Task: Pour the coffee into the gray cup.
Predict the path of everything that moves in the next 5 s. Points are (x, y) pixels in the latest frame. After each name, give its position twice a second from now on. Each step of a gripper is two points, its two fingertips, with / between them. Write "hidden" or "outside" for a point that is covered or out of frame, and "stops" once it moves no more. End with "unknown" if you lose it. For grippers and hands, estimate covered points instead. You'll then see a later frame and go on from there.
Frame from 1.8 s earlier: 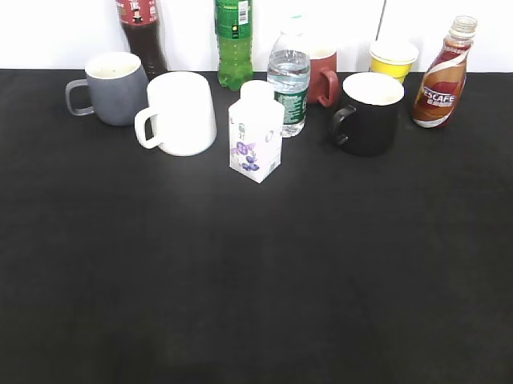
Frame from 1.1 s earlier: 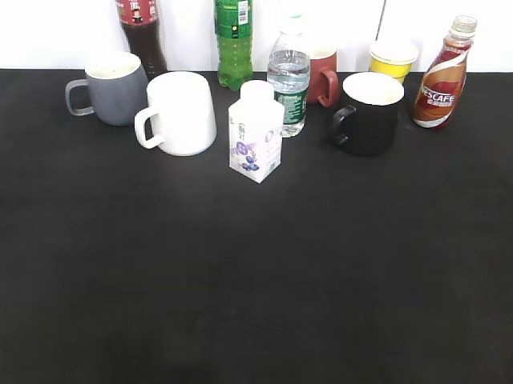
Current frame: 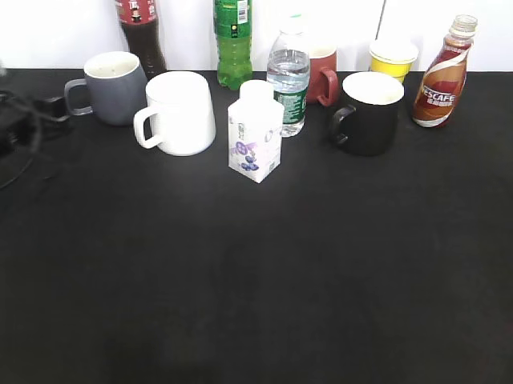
gray mug: (111, 89) (108, 88) (86, 58) (45, 64) (63, 96) (97, 131) (131, 166) (131, 167) (135, 174) (144, 192) (160, 215)
Nescafe coffee bottle: (444, 75) (444, 75) (444, 75) (444, 75) (444, 75) (445, 75) (445, 74) (445, 68) (459, 40) (392, 13) (257, 44)
robot's left gripper: (31, 104)/(60, 105) (74, 88)/(85, 88) (58, 47)/(64, 47) outside (17, 101)/(24, 103) (96, 132)/(102, 135) (103, 130)/(109, 133) (103, 130)/(109, 132) (108, 133)/(113, 136) (122, 144)/(126, 148) (144, 154)/(148, 159)
robot's right gripper: outside outside outside outside outside (449, 106)/(494, 102) (421, 95)/(463, 92) (405, 90)/(436, 86) (431, 59)/(467, 54) (341, 33)/(379, 14) (220, 102)/(251, 58)

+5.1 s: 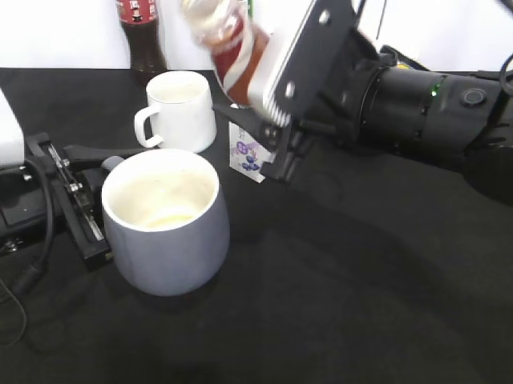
Nescafe coffee bottle: (239, 50) (231, 84) (233, 83) (236, 82) (236, 81) (236, 80) stops
robot's right gripper: (224, 105)/(249, 54) (238, 102)/(244, 42) (236, 87)/(239, 25) (244, 81)/(242, 20) (245, 78)/(242, 17) (245, 76)/(242, 16) (246, 75)/(242, 15) (246, 74)/(241, 14) (245, 72)/(240, 12) (246, 72)/(240, 12) (245, 67)/(239, 7)

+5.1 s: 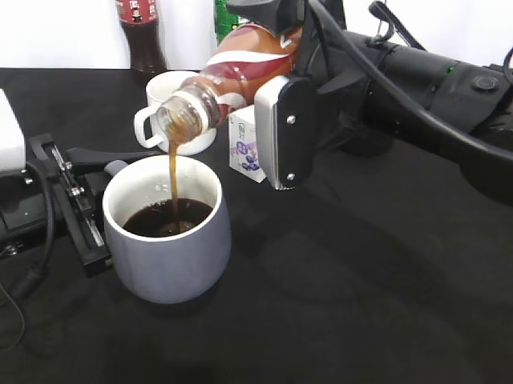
gray mug: (167, 228) (165, 217) (111, 145) (64, 70) (94, 85) (101, 91) stops
Nescafe coffee bottle: (236, 77) (250, 36) (267, 32) (271, 34) (273, 31) (273, 30) (293, 26) (389, 4) hidden (462, 72) (448, 81)
robot's left gripper: (157, 163)/(161, 169) (151, 156)/(156, 161) (95, 109)/(100, 112) outside/(1, 33) (65, 72)/(70, 73) (67, 80)/(81, 82) (34, 106)/(56, 108) (21, 71)/(48, 79) (31, 75)/(58, 83) stops
robot's right gripper: (245, 67)/(240, 7) (238, 69)/(250, 5) (231, 82)/(269, 48) (232, 82)/(269, 48) (232, 81)/(270, 48) (232, 80)/(271, 48) (234, 78)/(273, 48) (393, 7)/(436, 2) (475, 37)/outside (423, 89)/(455, 86) (415, 101)/(452, 96)

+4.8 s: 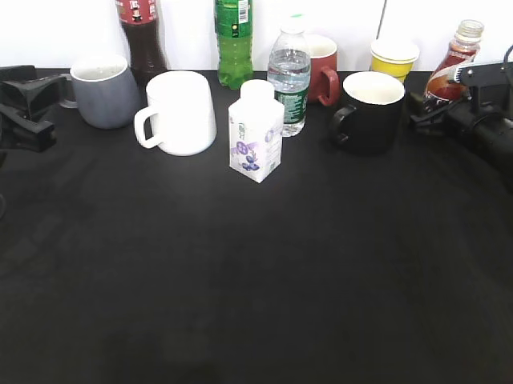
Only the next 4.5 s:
robot's left gripper: (32, 76)/(58, 84) (32, 76)/(58, 85) outside/(14, 122) outside outside stops
robot's right gripper: (412, 100)/(447, 95) (435, 105)/(475, 101) outside outside outside stops

